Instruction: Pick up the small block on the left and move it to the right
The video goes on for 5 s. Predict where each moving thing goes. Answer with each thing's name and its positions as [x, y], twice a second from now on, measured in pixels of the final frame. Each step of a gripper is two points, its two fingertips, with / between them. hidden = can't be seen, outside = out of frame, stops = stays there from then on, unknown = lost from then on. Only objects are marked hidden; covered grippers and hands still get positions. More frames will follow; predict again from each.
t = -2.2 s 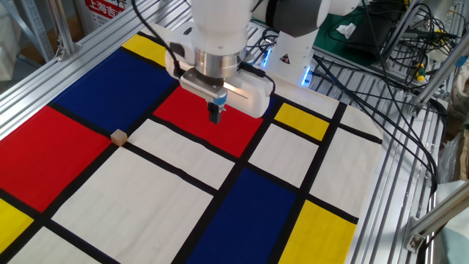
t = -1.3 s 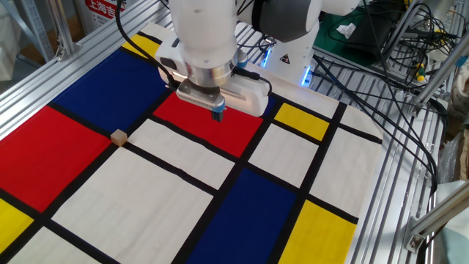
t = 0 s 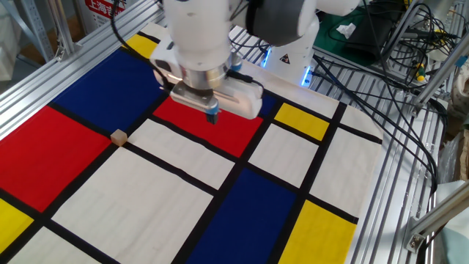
gripper: [214, 121]/[214, 121] [189, 117]/[189, 117] [168, 109]/[168, 109] [156, 103]/[156, 103] [154, 101]/[154, 101] [162, 104]/[162, 104] [168, 105]/[168, 105] [165, 108]/[165, 108] [149, 112]/[149, 112] [127, 112]/[127, 112] [120, 119]/[120, 119]

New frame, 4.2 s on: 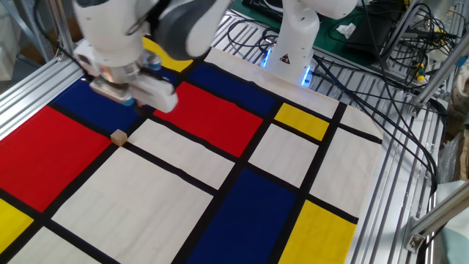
gripper: [141, 112]/[141, 112] [124, 113]/[124, 113] [120, 120]/[120, 120] [118, 122]/[118, 122] [118, 122]/[118, 122] [116, 122]/[120, 123] [104, 111]/[132, 123] [110, 107]/[138, 119] [114, 119]/[141, 131] [111, 124]/[138, 136] [109, 124]/[136, 135]

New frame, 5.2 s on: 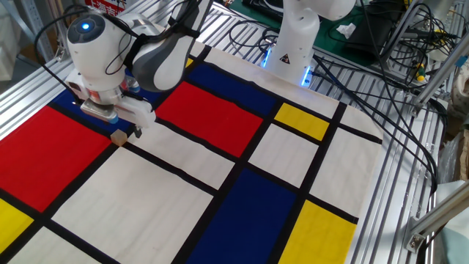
gripper: [109, 124]/[137, 135] [111, 125]/[137, 136] [110, 125]/[136, 137] [105, 127]/[132, 138] [104, 128]/[131, 140] [106, 128]/[133, 140] [106, 128]/[133, 139] [107, 128]/[133, 139] [106, 131]/[132, 143] [106, 132]/[132, 143] [102, 131]/[128, 143]

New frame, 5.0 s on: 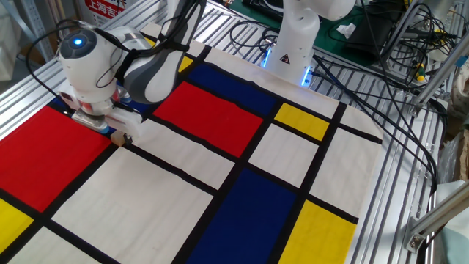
small wooden block: [119, 138] [119, 138] [119, 138] [118, 138] [117, 137] [119, 139] [127, 143] [136, 146] [158, 151] [175, 155] [181, 158]
gripper: [101, 131]/[127, 142] [100, 131]/[127, 142] [100, 131]/[127, 142] [100, 131]/[127, 142] [103, 133]/[124, 141] [113, 137]/[120, 140] [117, 140]/[124, 143] [135, 145]/[142, 149] [158, 150]/[166, 153] [174, 154]/[181, 158] [176, 157]/[183, 160]

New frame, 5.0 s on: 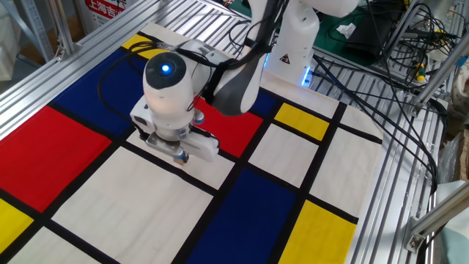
small wooden block: [181, 158] [191, 168] [203, 171] [210, 175] [211, 179] [212, 182] [213, 185] stops
gripper: [175, 156]/[183, 160] [186, 165]/[193, 169] [200, 169]/[207, 173] [204, 172]/[211, 176] [208, 177]/[215, 182] [212, 179]/[219, 183] [209, 181]/[216, 185] [208, 183]/[216, 187] stops

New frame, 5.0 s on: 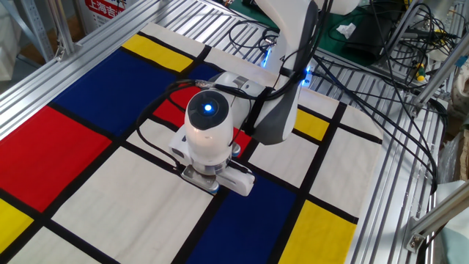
gripper: [208, 185]/[216, 189] [208, 185]/[215, 189] [208, 185]/[215, 189] [208, 185]/[215, 189] [208, 185]/[215, 189] [208, 185]/[215, 189] [208, 185]/[215, 189] [208, 185]/[215, 189] [198, 178]/[225, 194] [198, 165]/[226, 181] [185, 151]/[215, 168]

